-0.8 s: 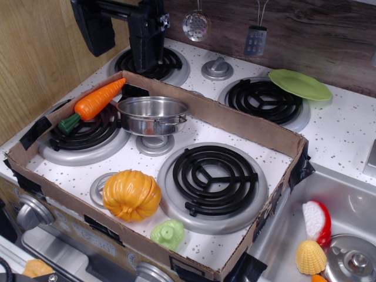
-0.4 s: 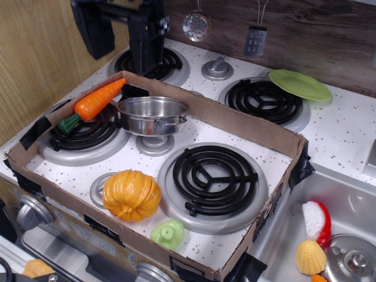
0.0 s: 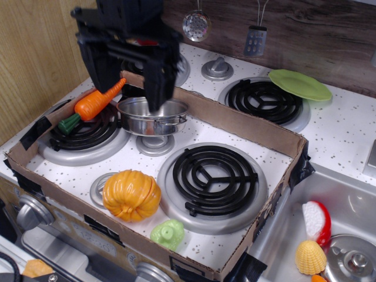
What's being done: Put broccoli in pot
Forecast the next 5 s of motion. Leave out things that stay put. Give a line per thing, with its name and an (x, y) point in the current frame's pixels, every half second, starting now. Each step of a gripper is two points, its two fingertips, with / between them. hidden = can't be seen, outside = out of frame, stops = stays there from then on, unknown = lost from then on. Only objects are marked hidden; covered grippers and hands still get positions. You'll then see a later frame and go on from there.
light green toy broccoli: (167, 234) (167, 234) (167, 234) (167, 234) (167, 234) (167, 234) (170, 235) (177, 238) (180, 213) (183, 141) (191, 92)
black robot gripper: (104, 92)/(154, 112) (117, 130)/(170, 150) (131, 168)/(186, 188) (143, 200)/(200, 220) (152, 207)/(204, 223) (152, 222)/(203, 237) (155, 234)/(202, 248) (164, 241)/(193, 251) (166, 210)/(187, 216) (169, 135)/(187, 140) (180, 84)/(193, 89)

